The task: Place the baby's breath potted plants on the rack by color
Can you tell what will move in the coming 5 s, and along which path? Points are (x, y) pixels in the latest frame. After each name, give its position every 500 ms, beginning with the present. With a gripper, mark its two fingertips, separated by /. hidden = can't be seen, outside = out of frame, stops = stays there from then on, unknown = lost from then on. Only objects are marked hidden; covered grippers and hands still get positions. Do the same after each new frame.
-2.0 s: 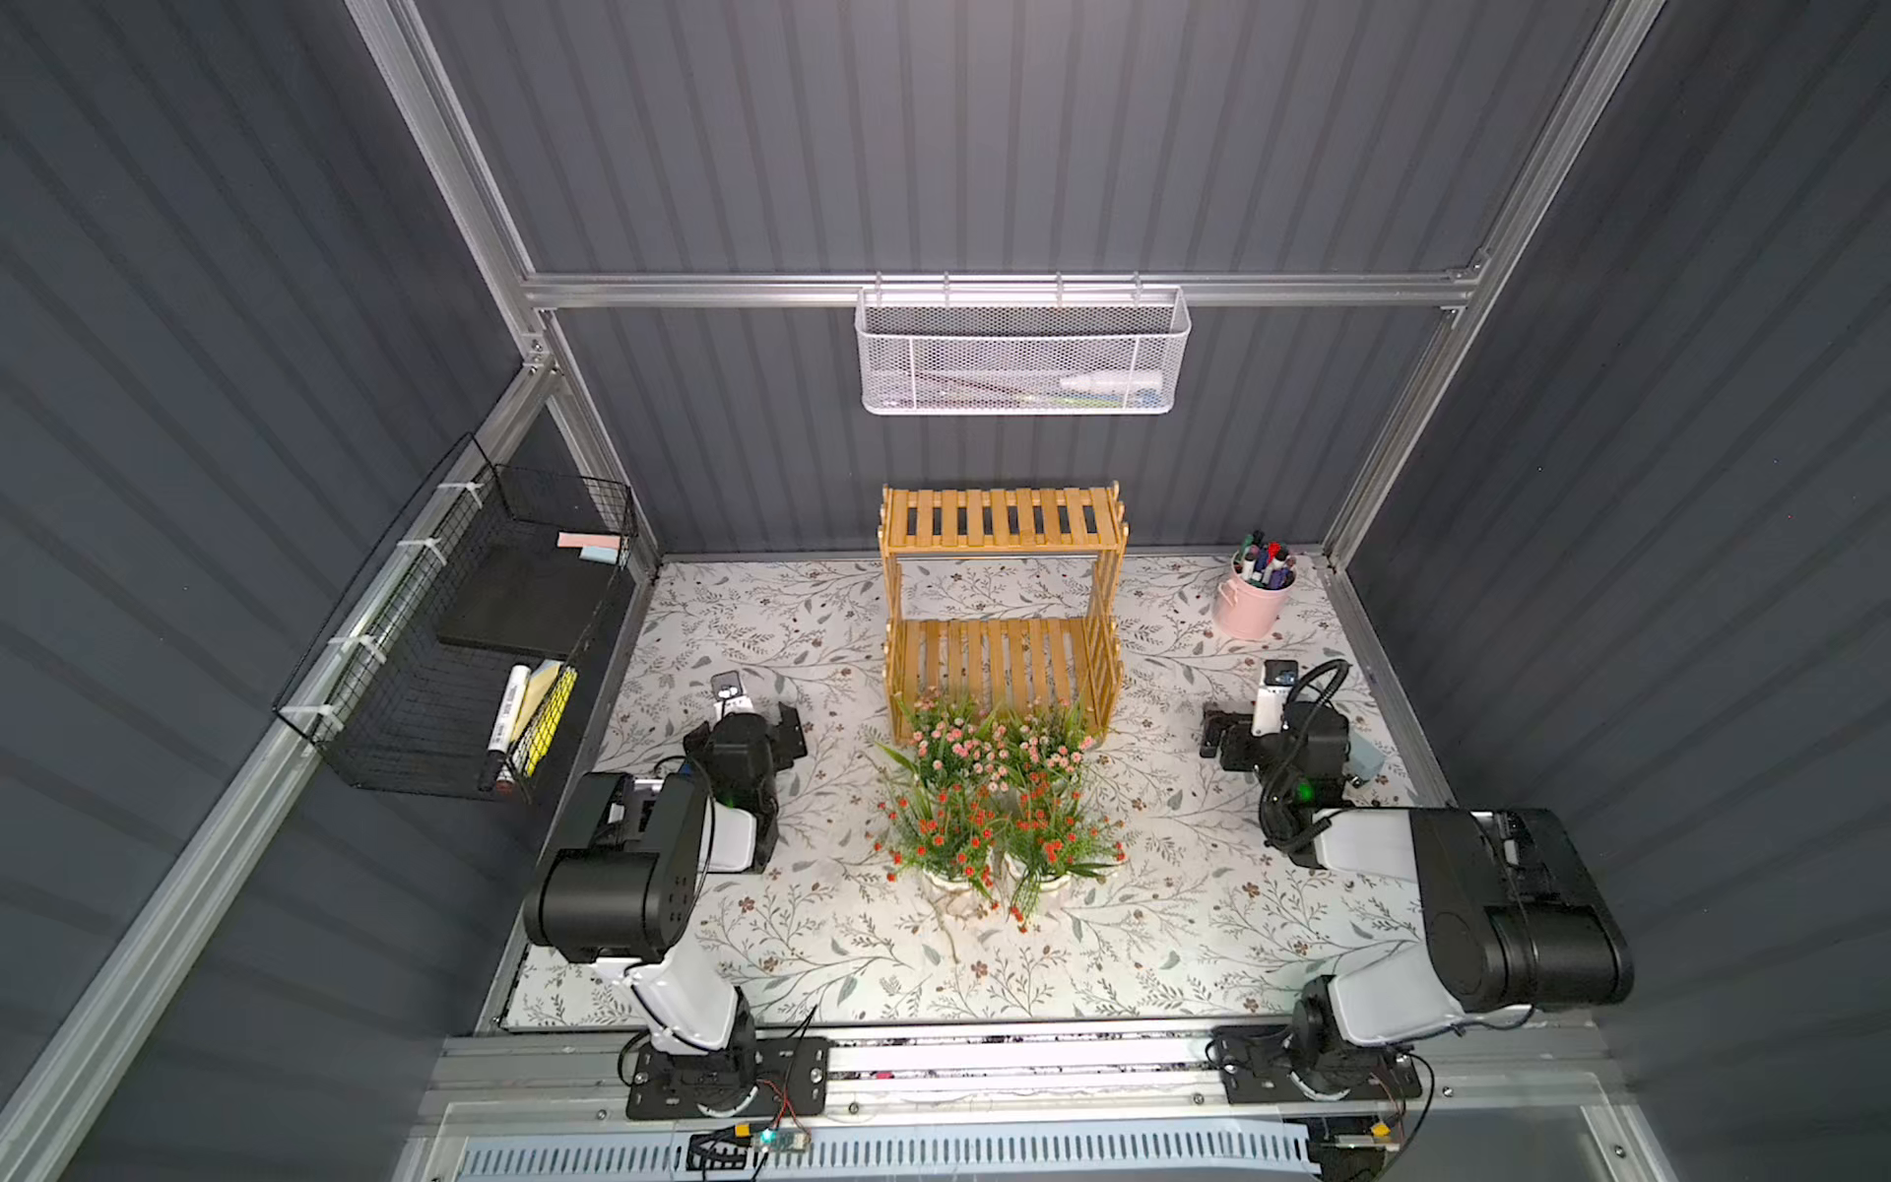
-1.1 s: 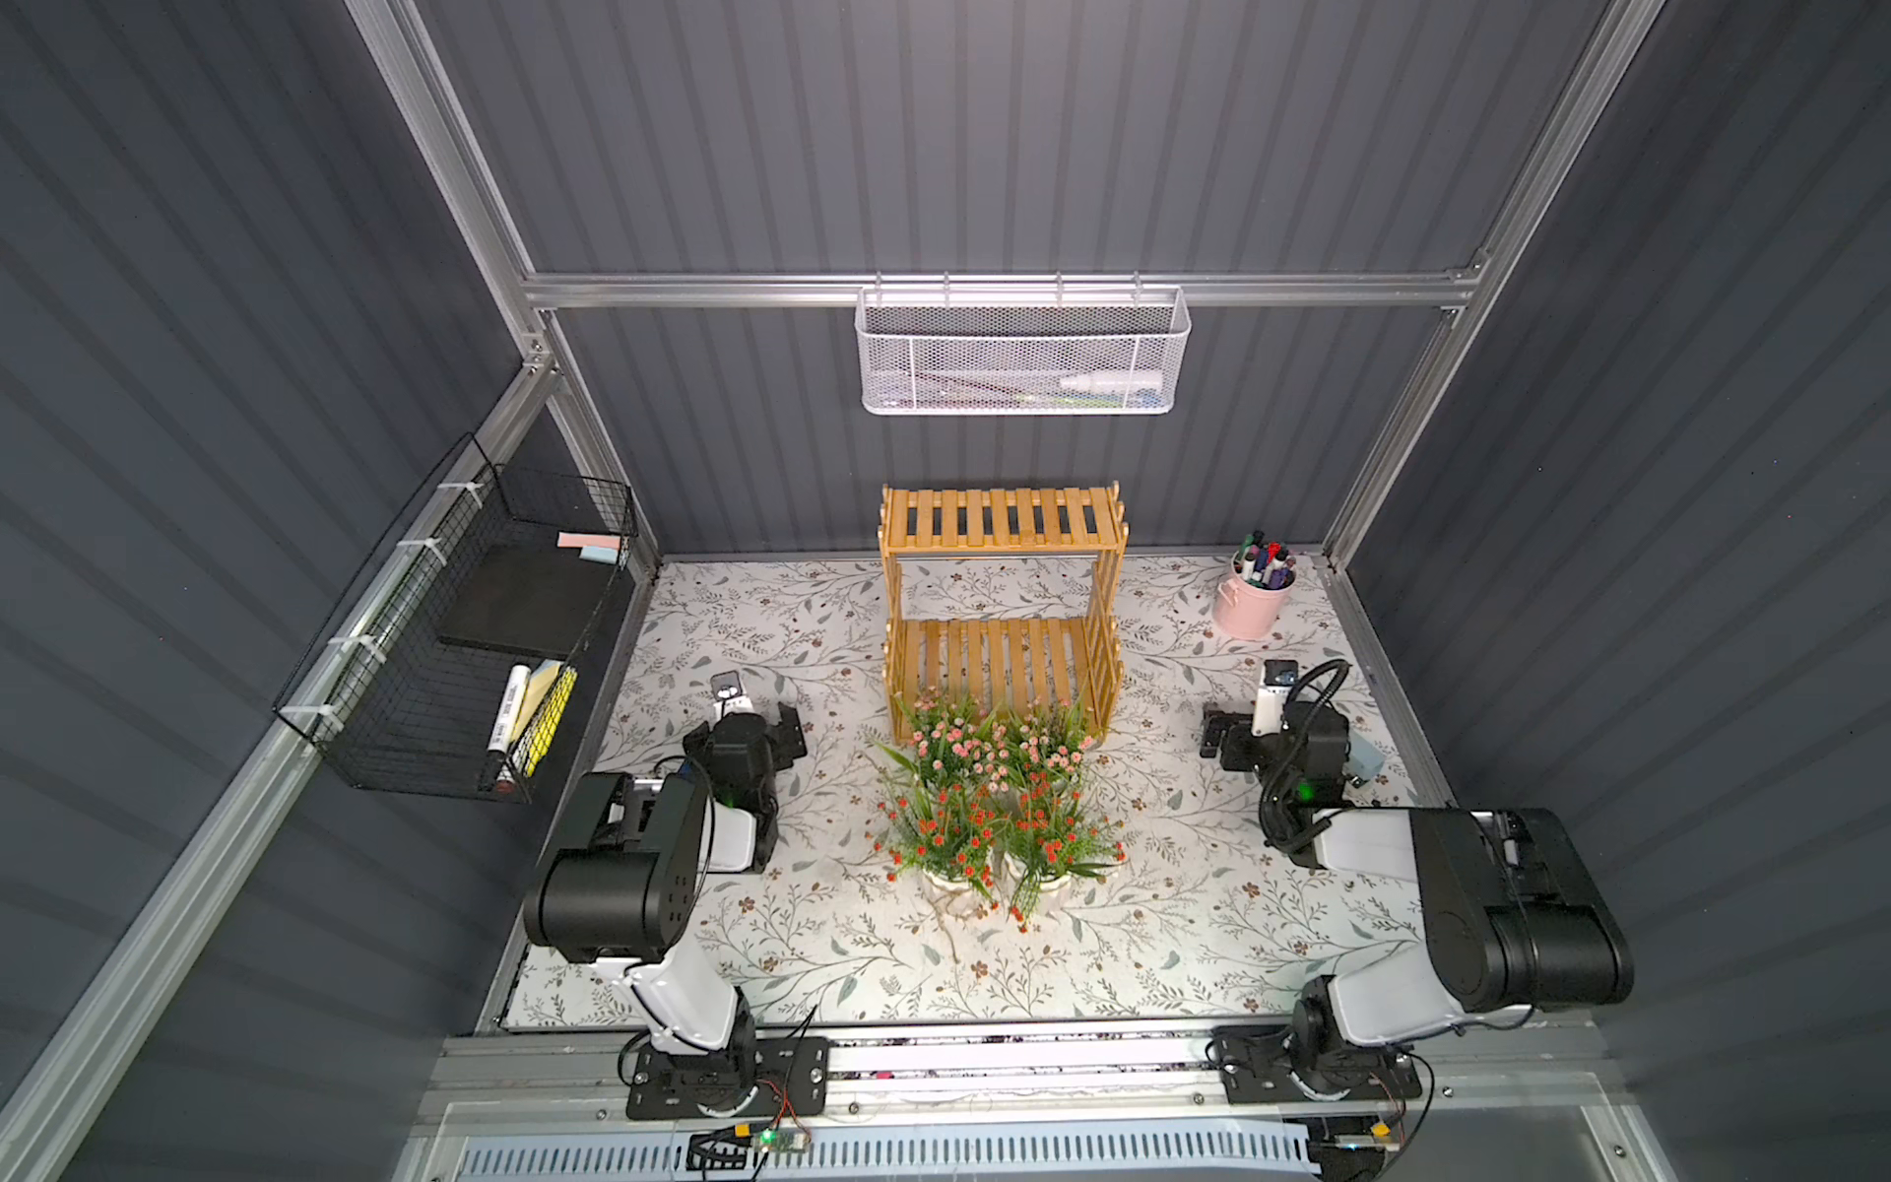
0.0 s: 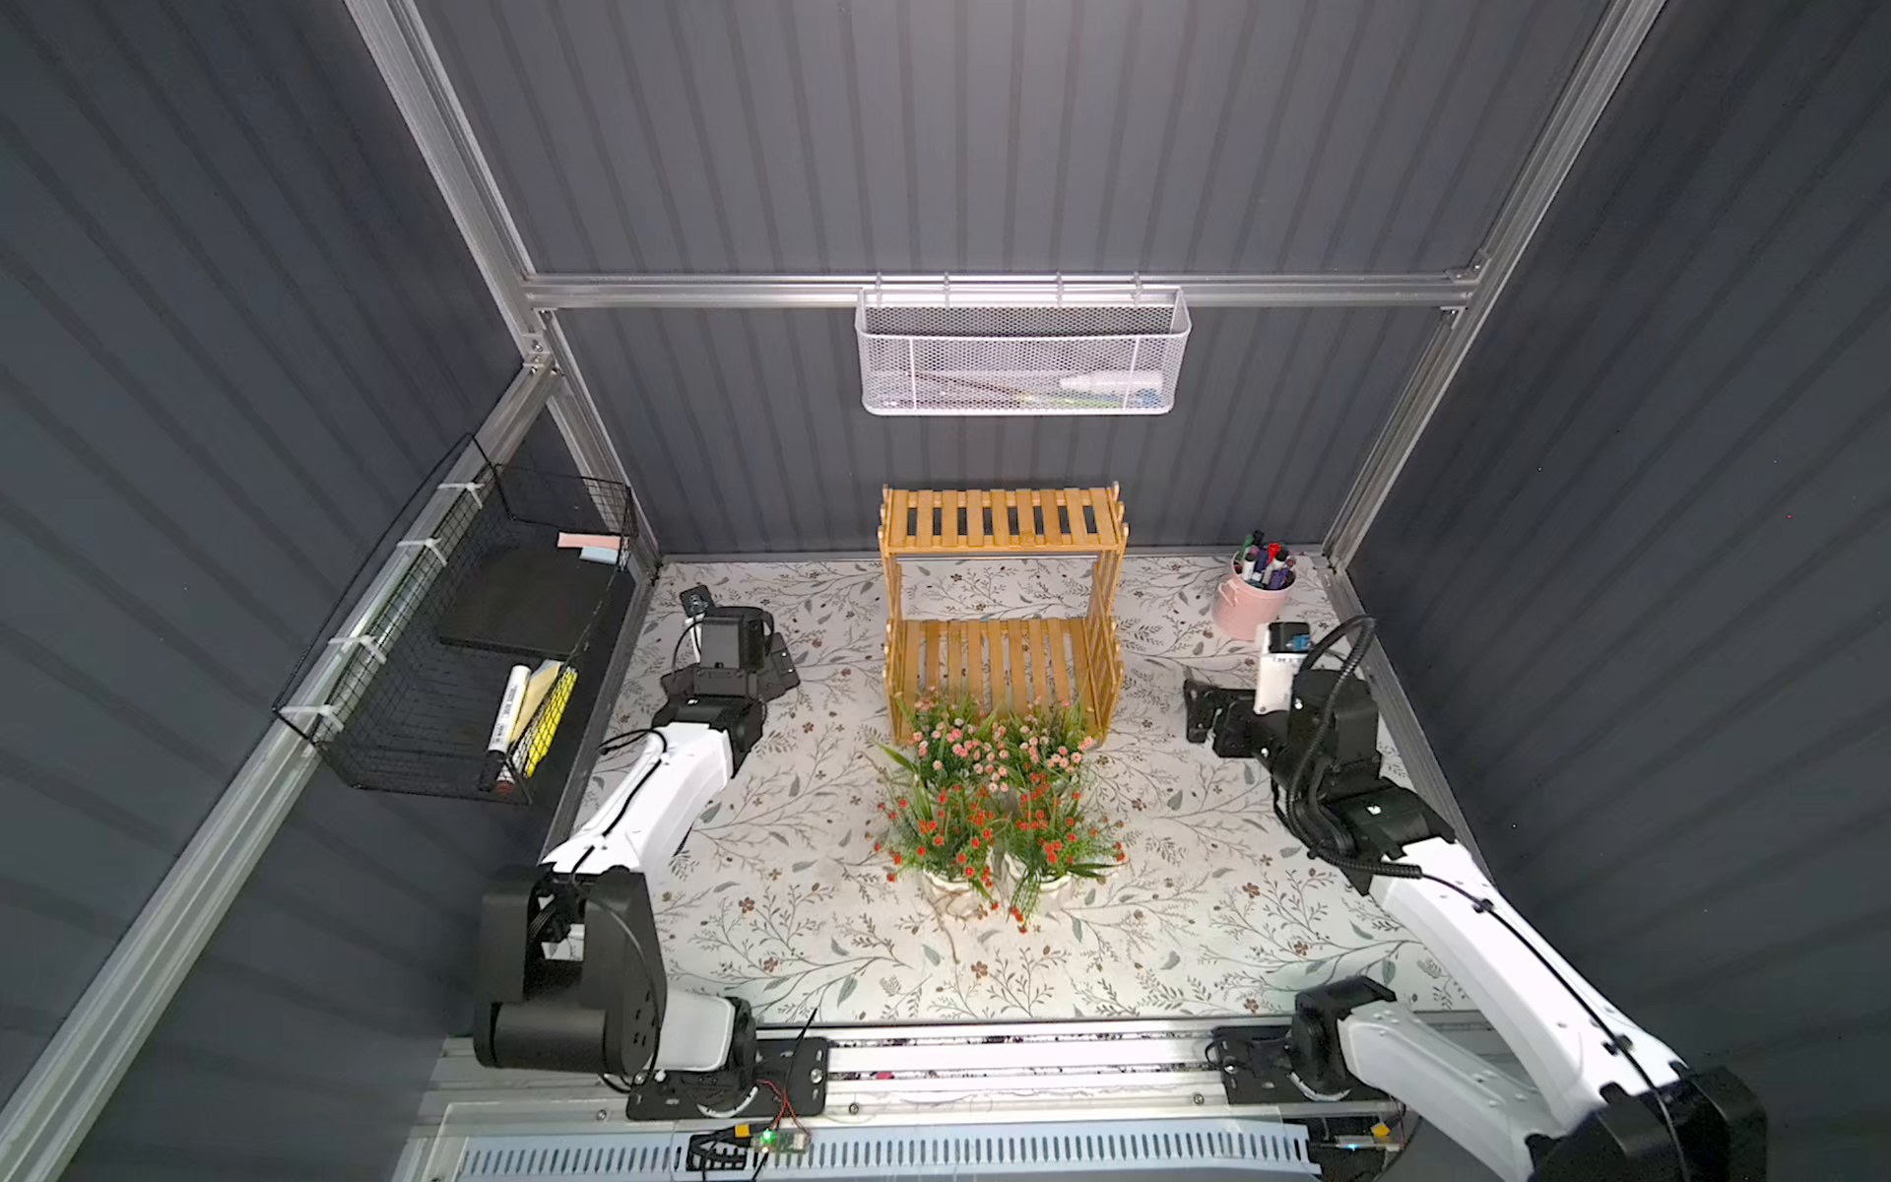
red-flowered potted plant: (1043, 848) (1043, 848) (1043, 848) (1043, 848) (1040, 846) (1027, 840) (1016, 839) (1013, 836) (1020, 835) (1055, 827) (1094, 764)
left gripper: (671, 668)/(783, 644) (727, 668)/(830, 662) (750, 687)/(850, 688) (762, 703)/(859, 709) (760, 703)/(857, 707) (757, 698)/(852, 701) (751, 697)/(845, 703) (751, 697)/(844, 703) (751, 697)/(842, 703) stops
right gripper: (1191, 683)/(1306, 686) (1111, 848)/(1200, 810) (1084, 941)/(1166, 883) (1055, 941)/(1134, 888) (1040, 903)/(1117, 865) (1024, 895)/(1094, 852) (1019, 885)/(1083, 841) (1019, 881)/(1078, 836) (1024, 880)/(1084, 835) (1046, 875)/(1114, 830) (1068, 800)/(1150, 764)

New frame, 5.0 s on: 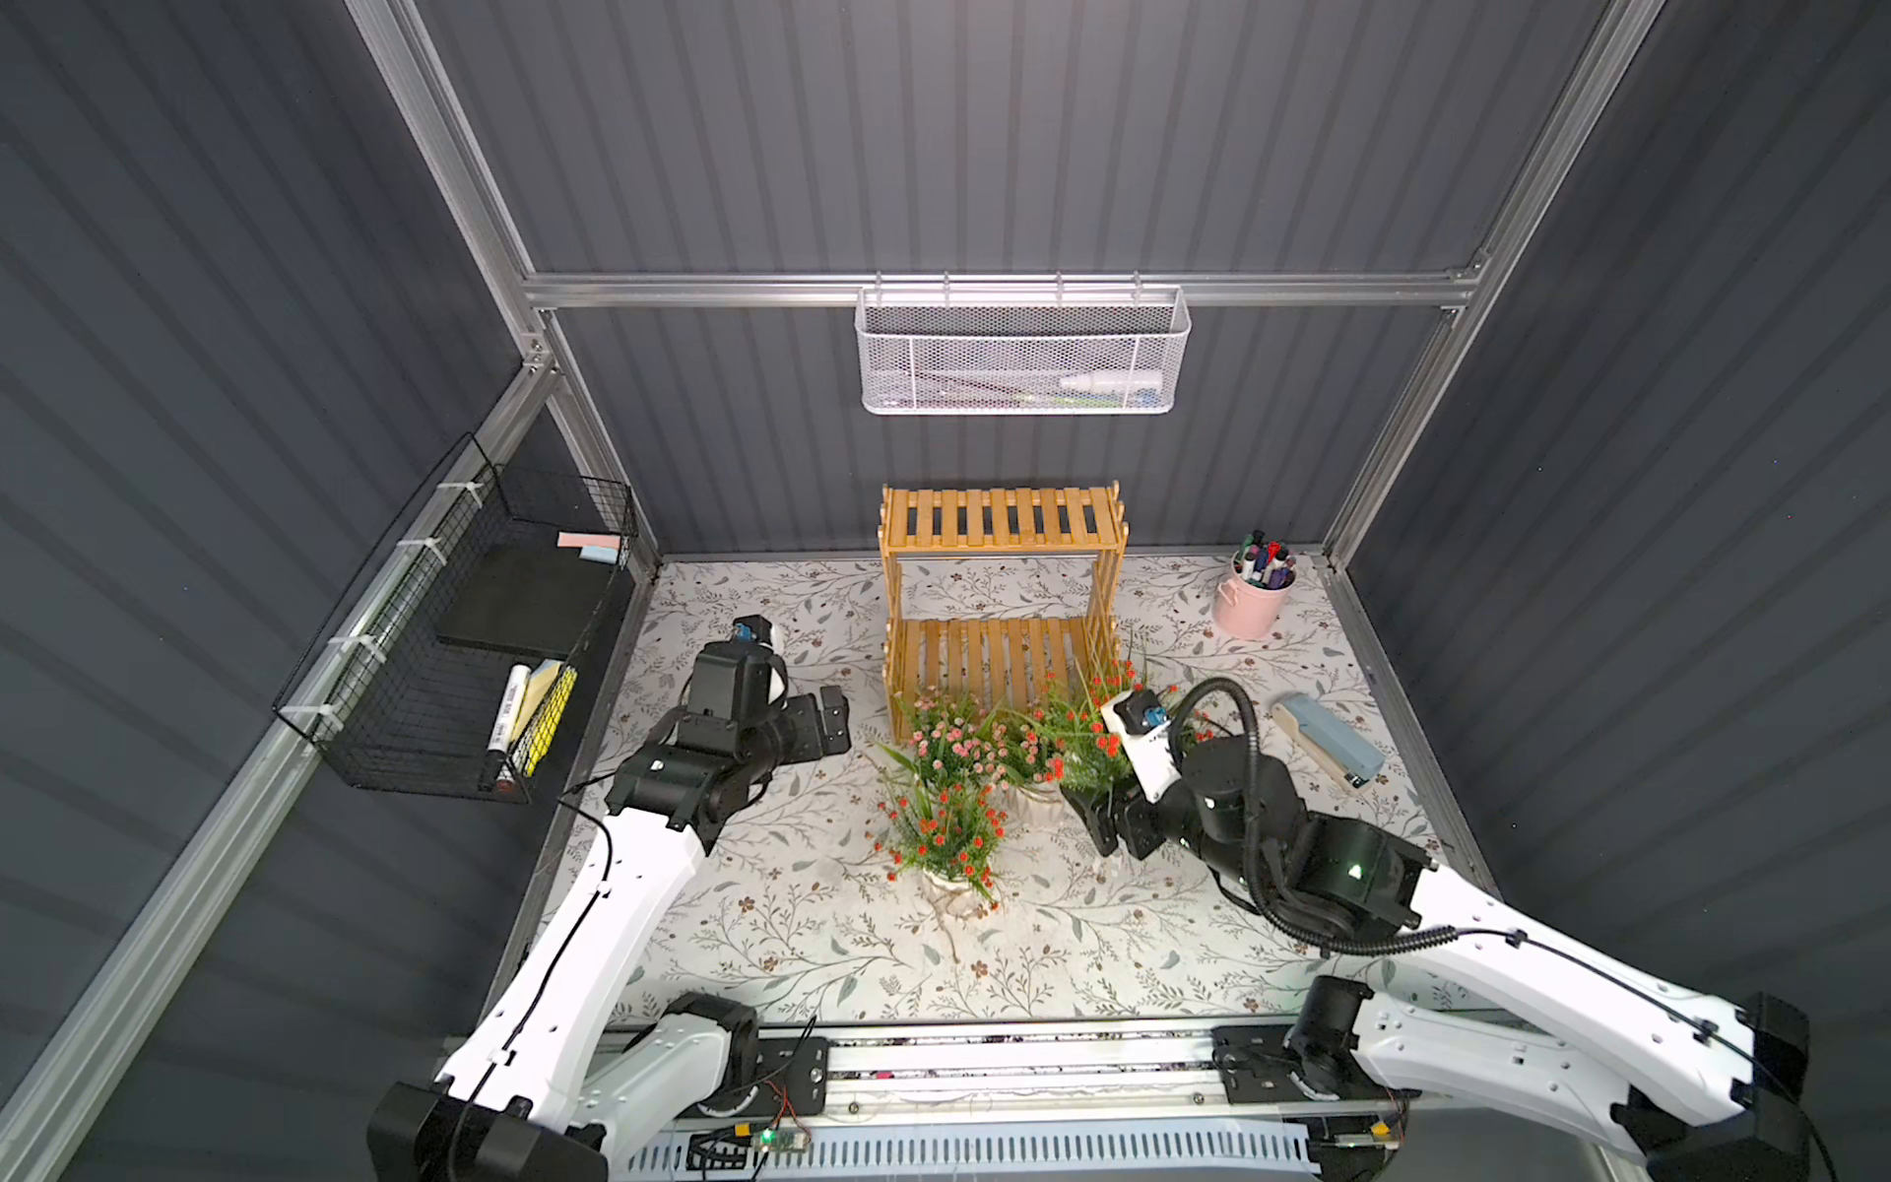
red-flowered potted plant: (1096, 759) (1086, 561) (1067, 461) stops
left gripper: (742, 686)/(836, 689) (733, 681)/(833, 681) (730, 700)/(827, 703) (730, 703)/(827, 706) (729, 706)/(827, 709) (723, 717)/(824, 720) (722, 723)/(823, 726) (729, 716)/(829, 719) (739, 698)/(835, 701) (797, 753)/(882, 766) (839, 819)/(927, 836)
right gripper: (1070, 795)/(1152, 759) (1057, 610)/(1139, 590) (1040, 499)/(1114, 485) (1025, 499)/(1096, 482) (1027, 498)/(1098, 483) (1022, 493)/(1094, 478) (1021, 491)/(1101, 476) (1027, 491)/(1107, 476) (1057, 517)/(1139, 495) (1074, 657)/(1162, 631) (1074, 703)/(1166, 675)

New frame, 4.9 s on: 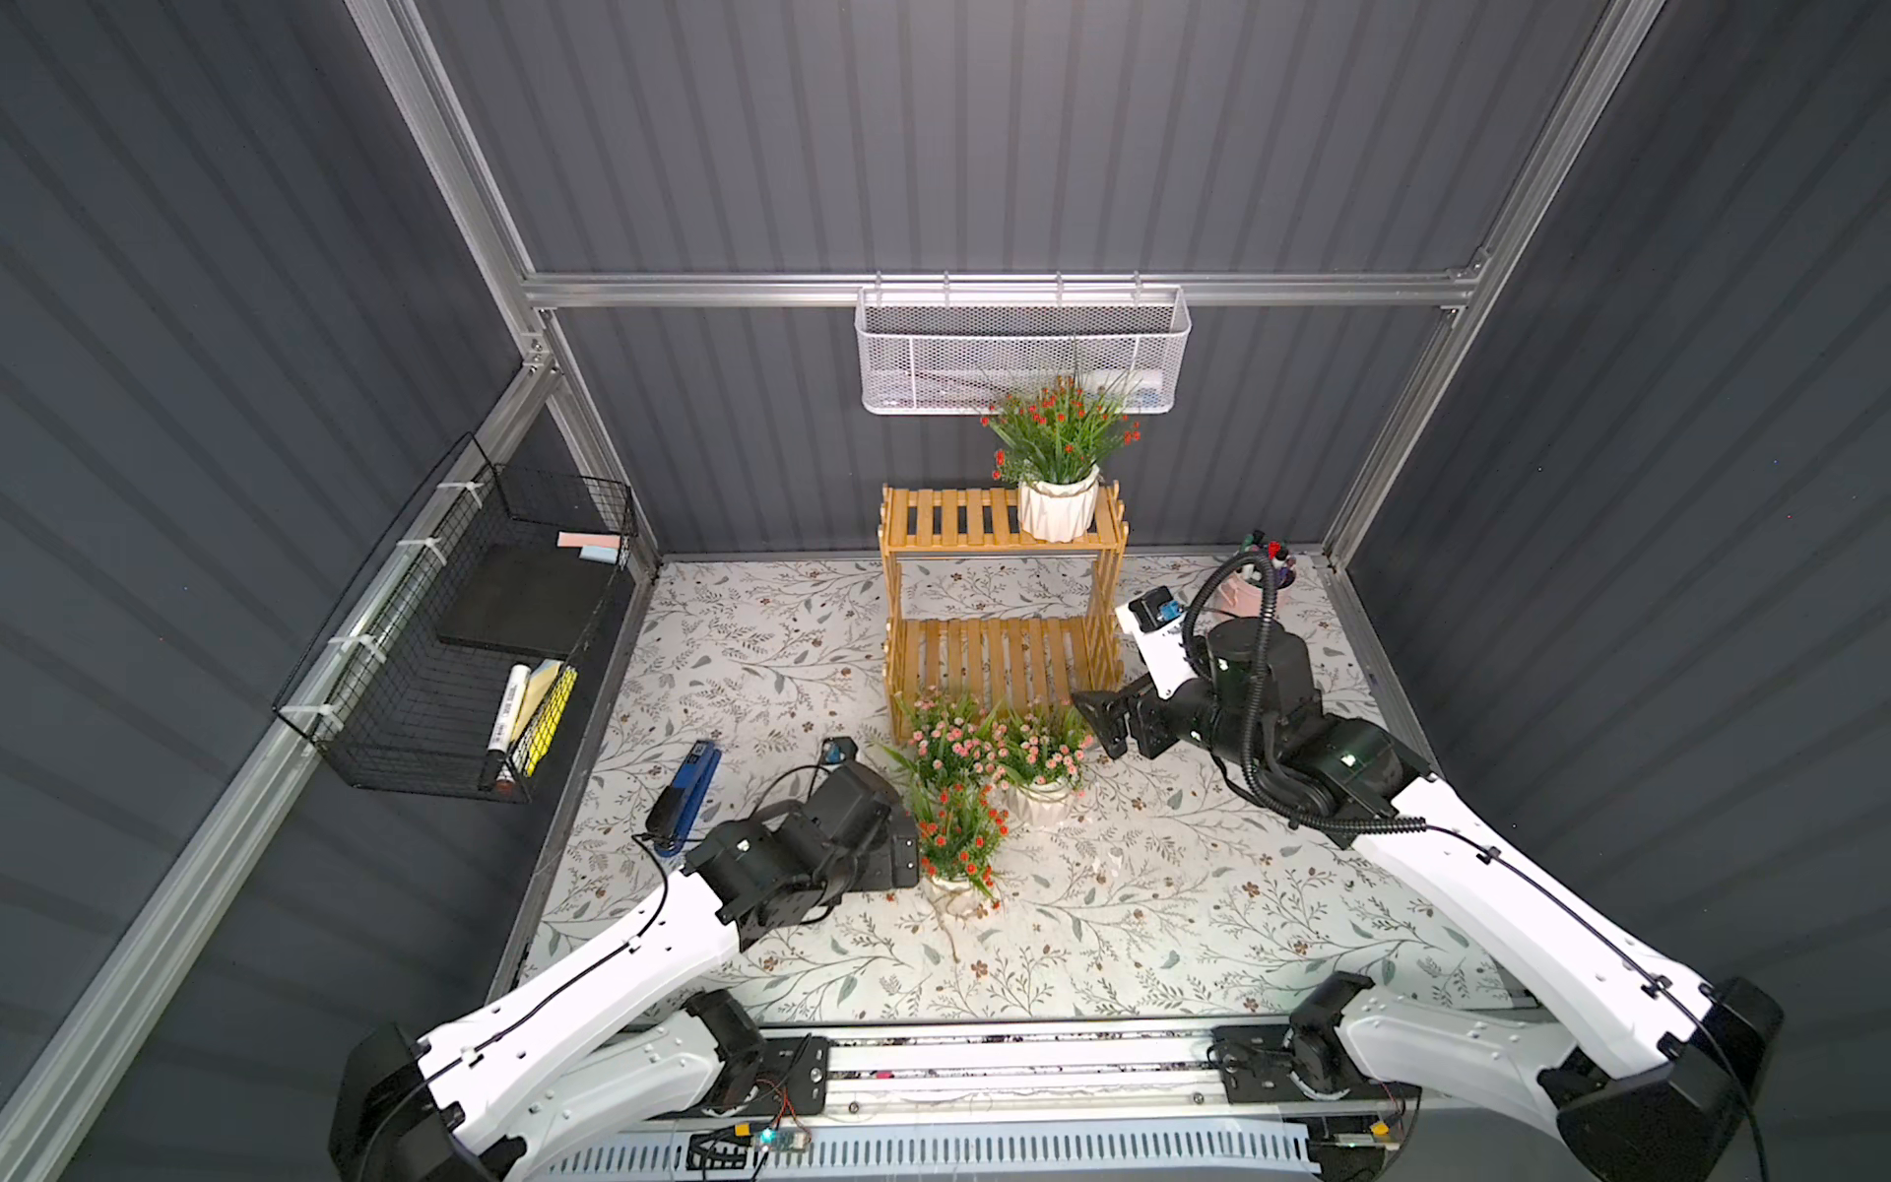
red-flowered potted plant: (949, 845) (949, 845) (949, 845) (949, 839) (949, 823) (949, 816) (936, 823) (915, 819) (897, 798) (922, 742) (934, 601)
left gripper: (833, 801)/(916, 816) (856, 870)/(958, 894) (879, 890)/(991, 917) (877, 870)/(988, 893) (889, 849)/(995, 869) (895, 839)/(999, 857) (883, 846)/(986, 866) (859, 842)/(966, 863) (836, 826)/(950, 842) (857, 771)/(981, 786) (884, 638)/(998, 648)

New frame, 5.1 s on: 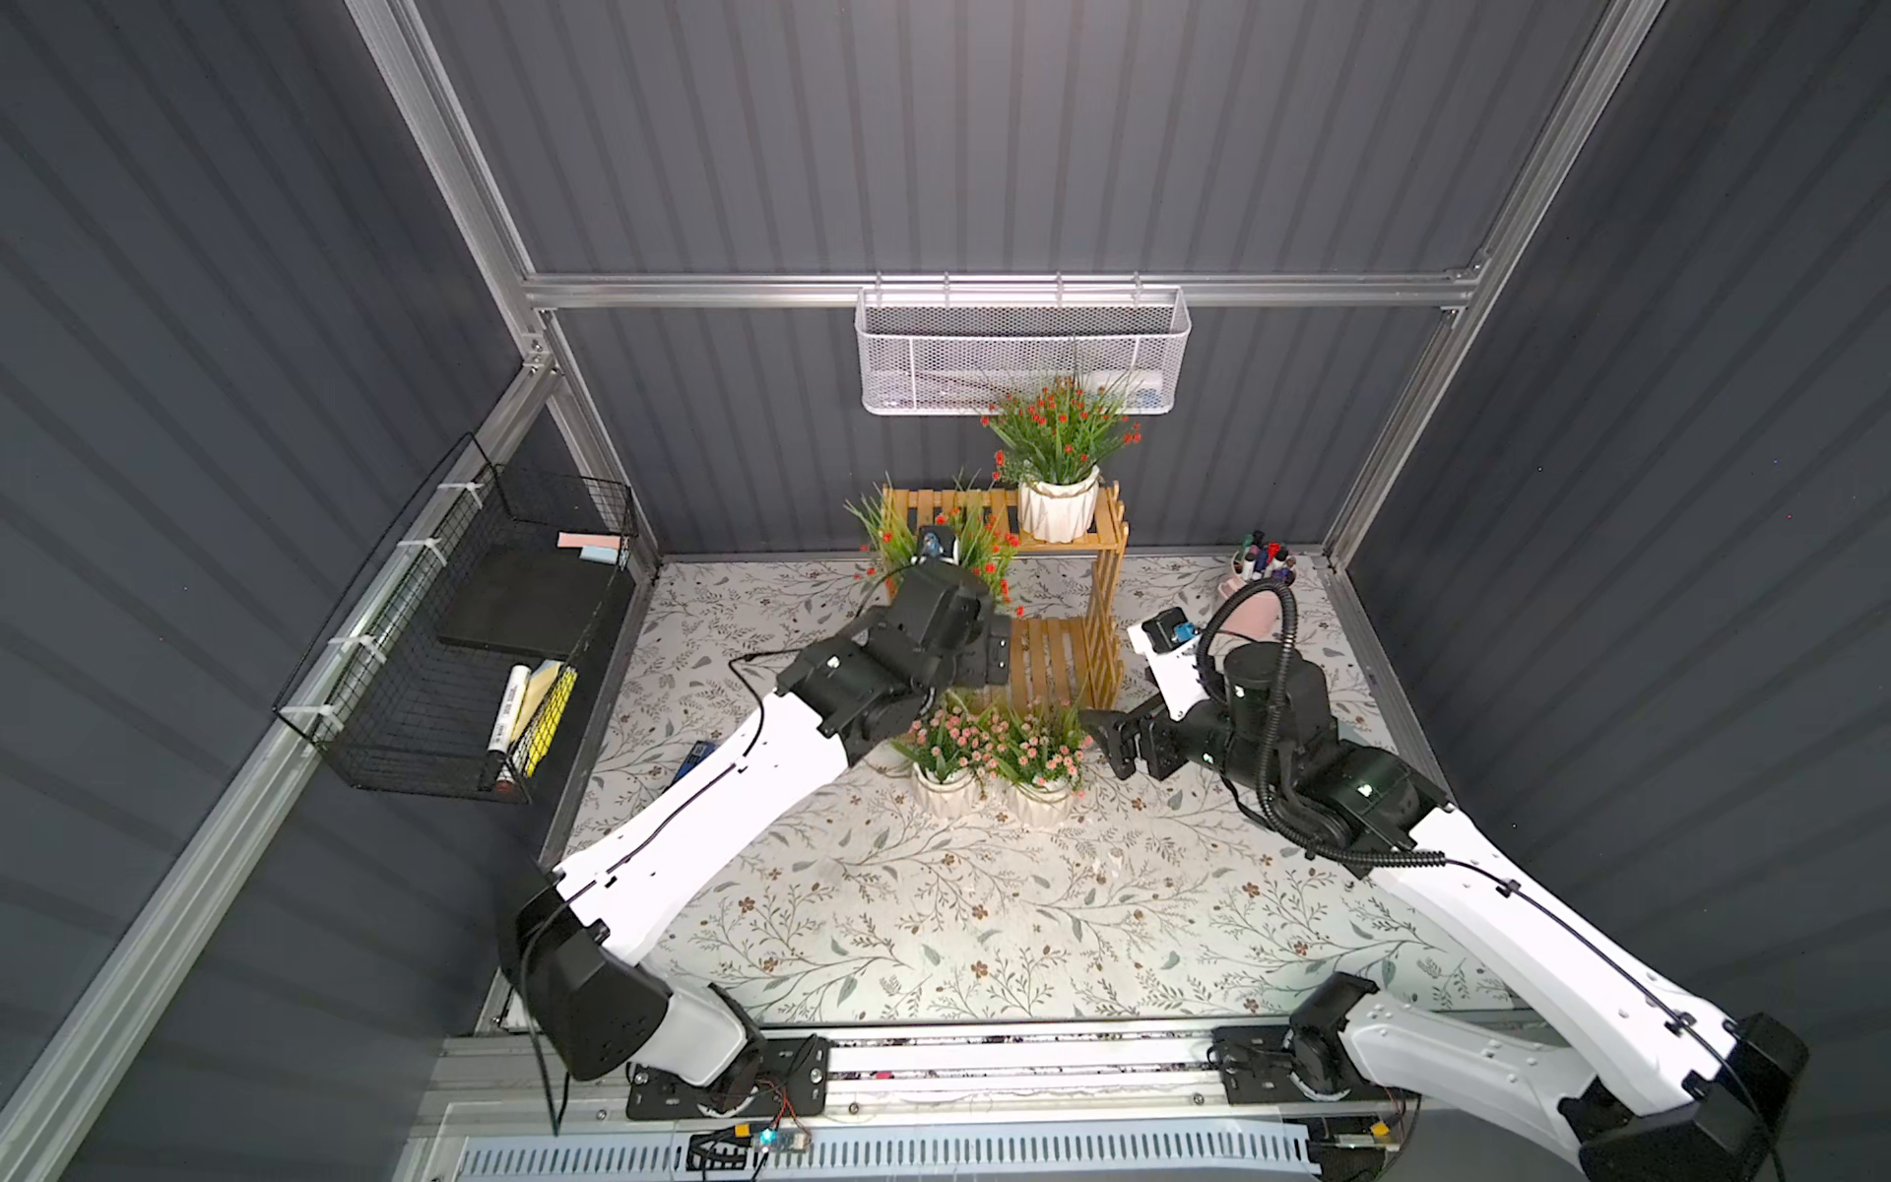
red-flowered potted plant: (937, 573) (937, 470) (945, 455) stops
left gripper: (889, 612)/(1002, 621) (892, 502)/(990, 502) (901, 482)/(987, 482) (906, 484)/(989, 484) (906, 485)/(991, 485) (902, 485)/(995, 485) (893, 482)/(988, 482) (863, 532)/(957, 533) (831, 586)/(925, 589) (837, 712)/(926, 722) (847, 781)/(937, 795)
right gripper: (1081, 718)/(1176, 691) (1087, 733)/(1182, 703) (1087, 745)/(1179, 712) (1082, 750)/(1172, 717) (1081, 751)/(1170, 718) (1081, 751)/(1170, 718) (1081, 753)/(1167, 721) (1087, 752)/(1175, 721) (1092, 751)/(1183, 721) (1101, 761)/(1192, 734) (1092, 752)/(1180, 724)

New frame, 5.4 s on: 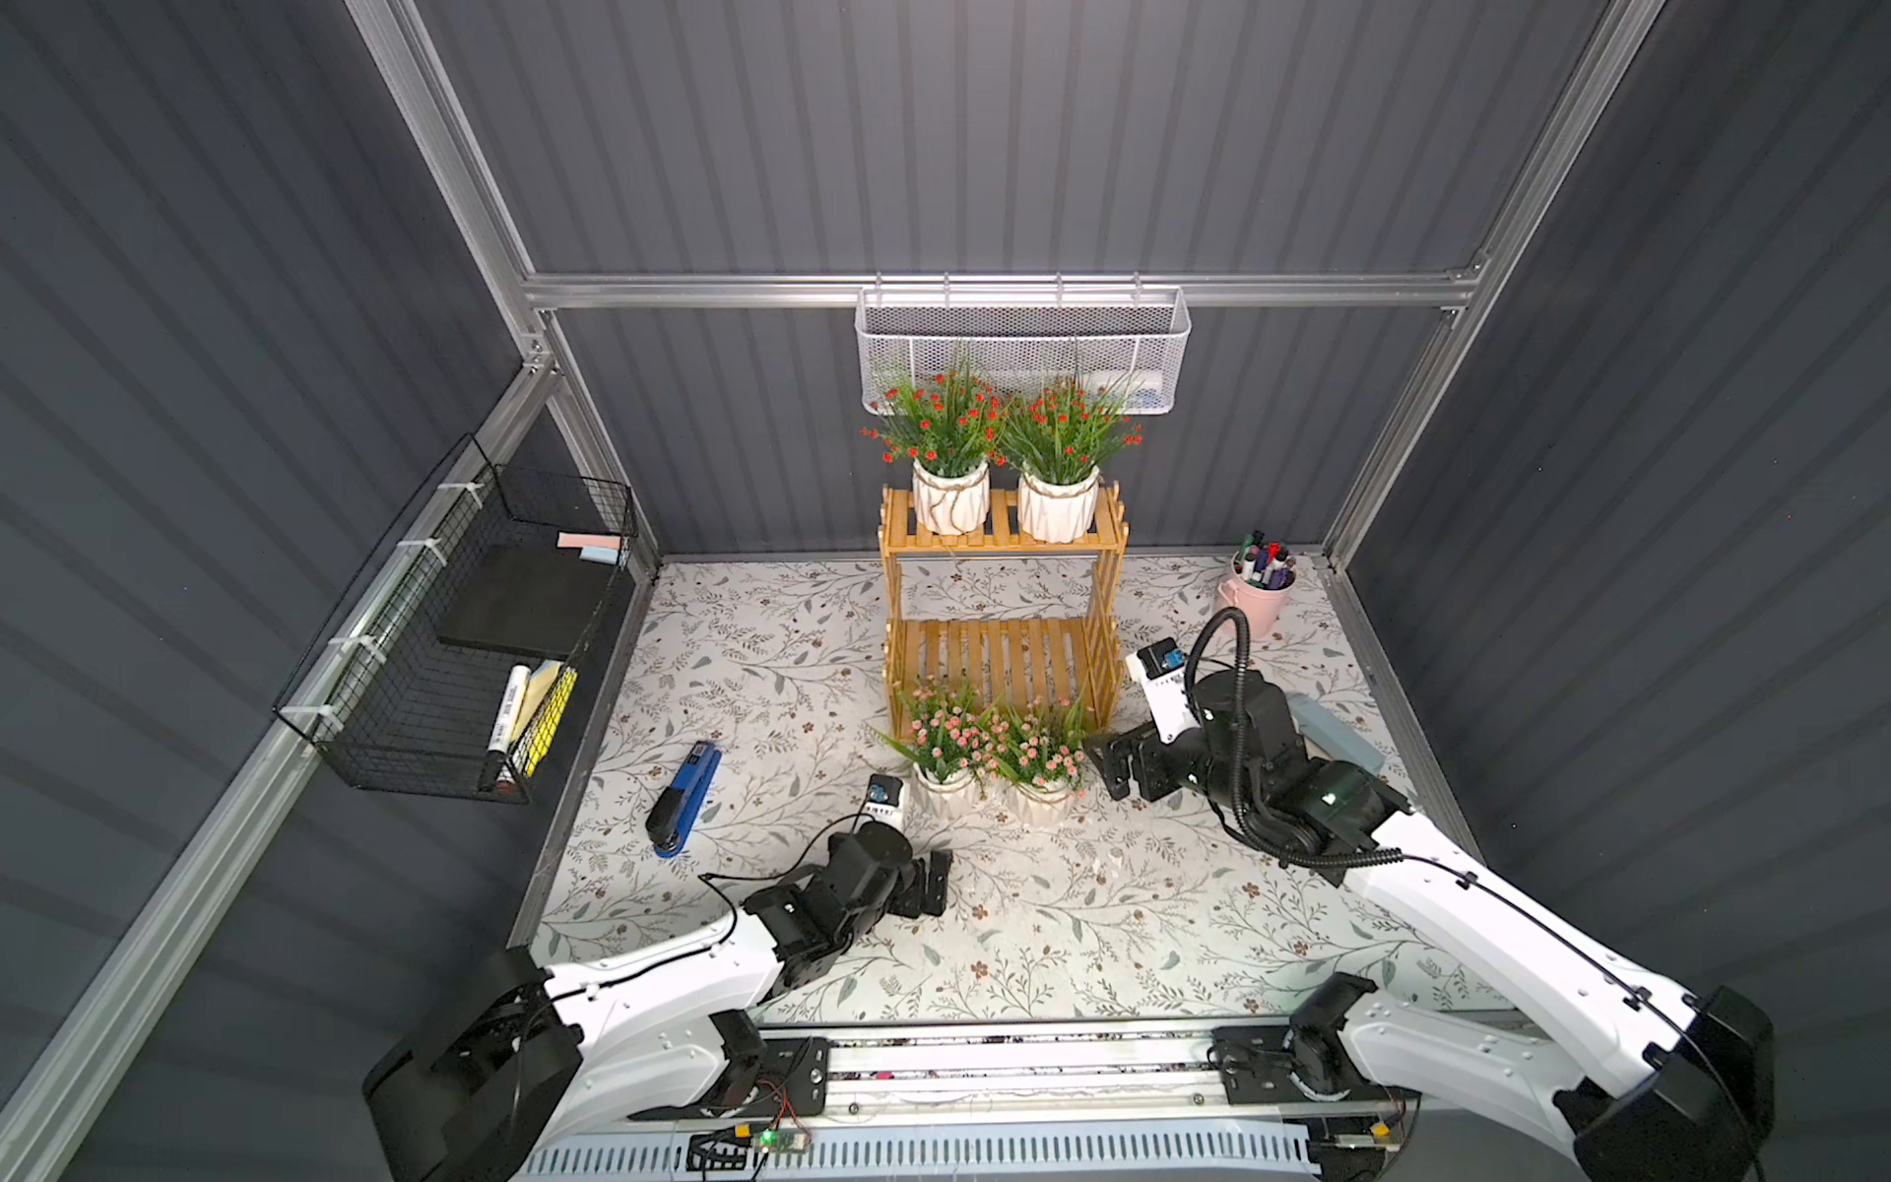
pink-flowered potted plant: (945, 754) (948, 749) (949, 743) (950, 735) (952, 725) (954, 709) (958, 682) (959, 652) stops
left gripper: (854, 836)/(945, 854) (883, 802)/(975, 820) (894, 777)/(985, 792) (895, 761)/(984, 775) (899, 749)/(984, 767) (901, 735)/(986, 755) (908, 705)/(992, 721) (913, 673)/(996, 682) (913, 662)/(998, 668) (909, 647)/(1001, 653) (897, 631)/(994, 637)

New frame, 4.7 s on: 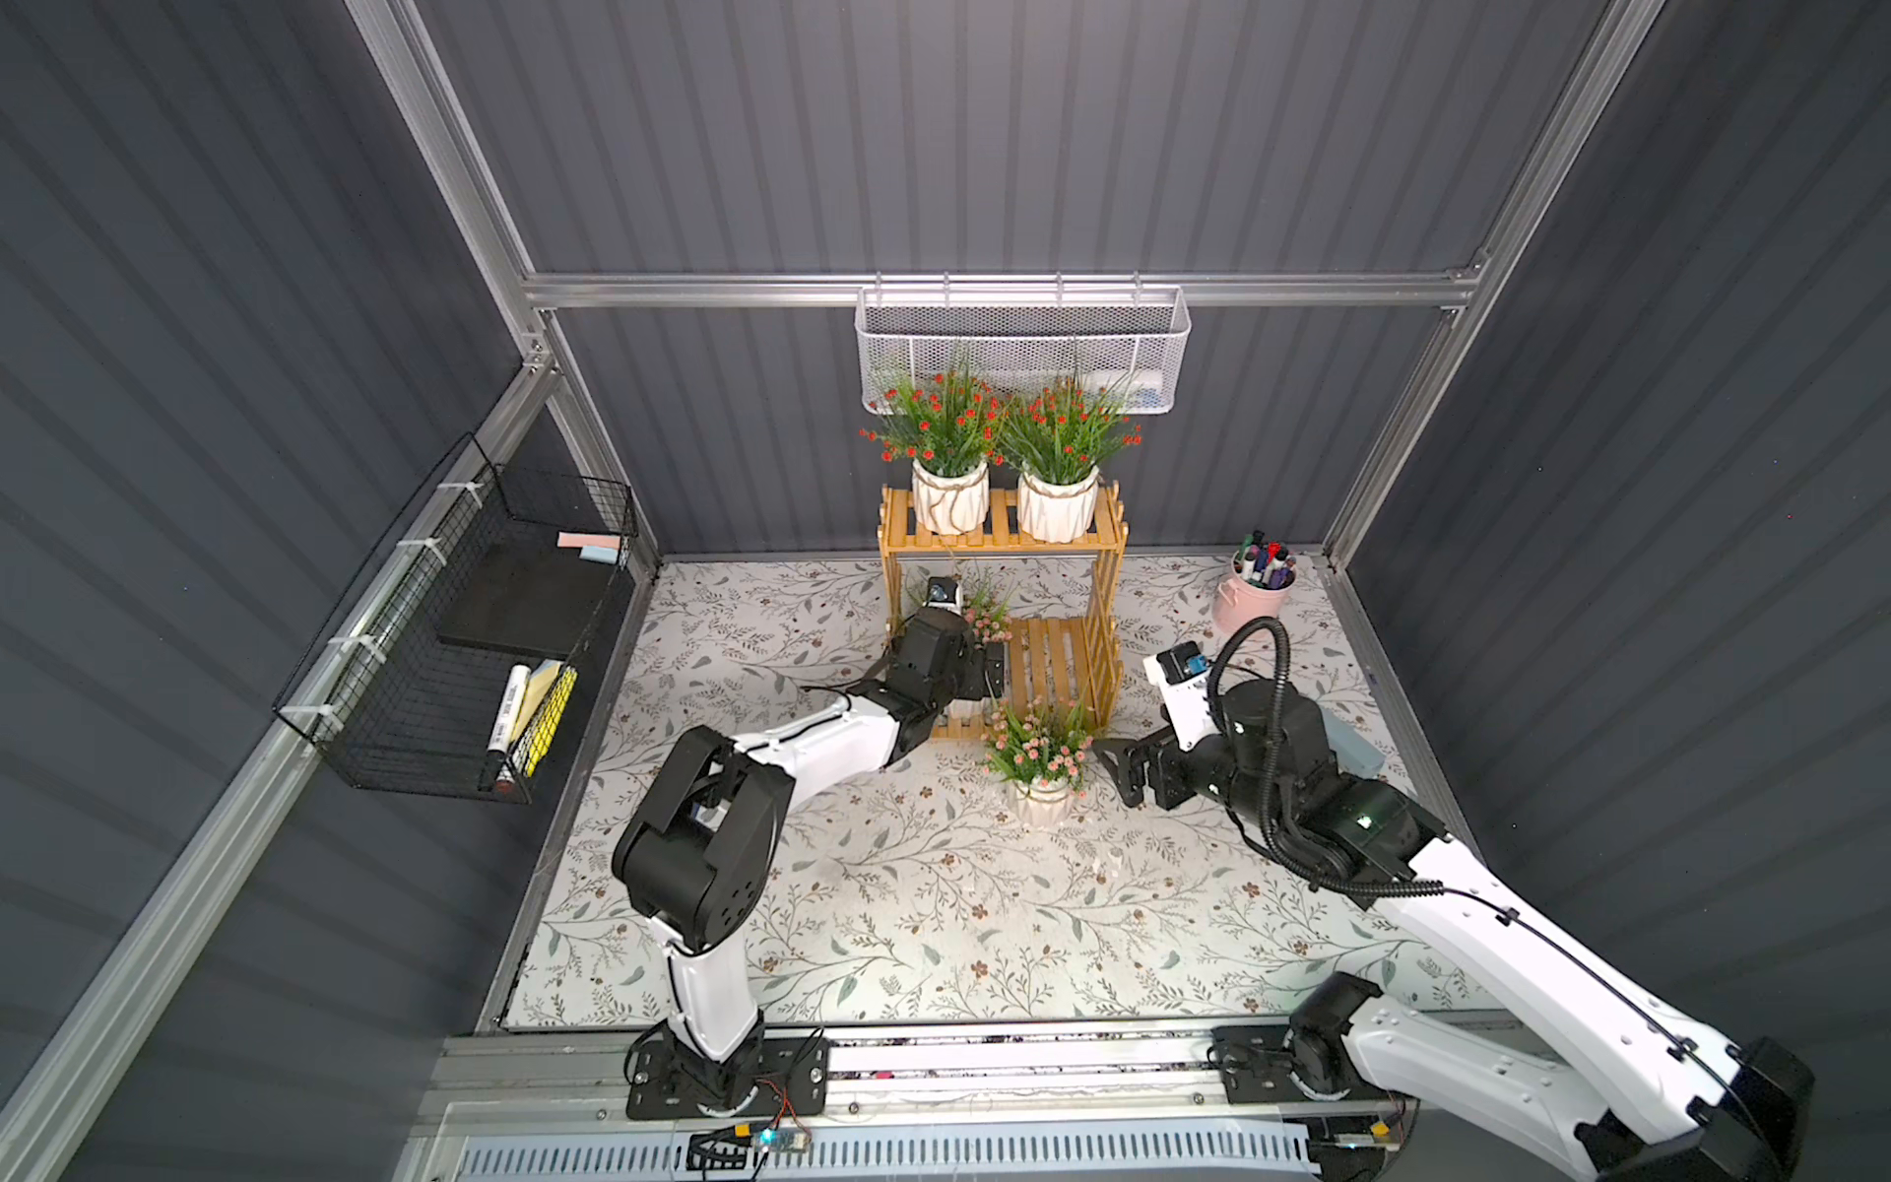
left gripper: (907, 641)/(1002, 647) (892, 626)/(990, 632) (860, 668)/(953, 677) (839, 681)/(930, 690) (833, 689)/(925, 698) stops
right gripper: (1093, 745)/(1185, 721) (1090, 754)/(1182, 727) (1074, 843)/(1154, 803) (1051, 853)/(1123, 813) (1027, 820)/(1096, 786) (1009, 793)/(1073, 761) (998, 781)/(1058, 751) (998, 784)/(1060, 752) (1012, 791)/(1074, 762) (1021, 792)/(1084, 763) (1024, 806)/(1089, 779)

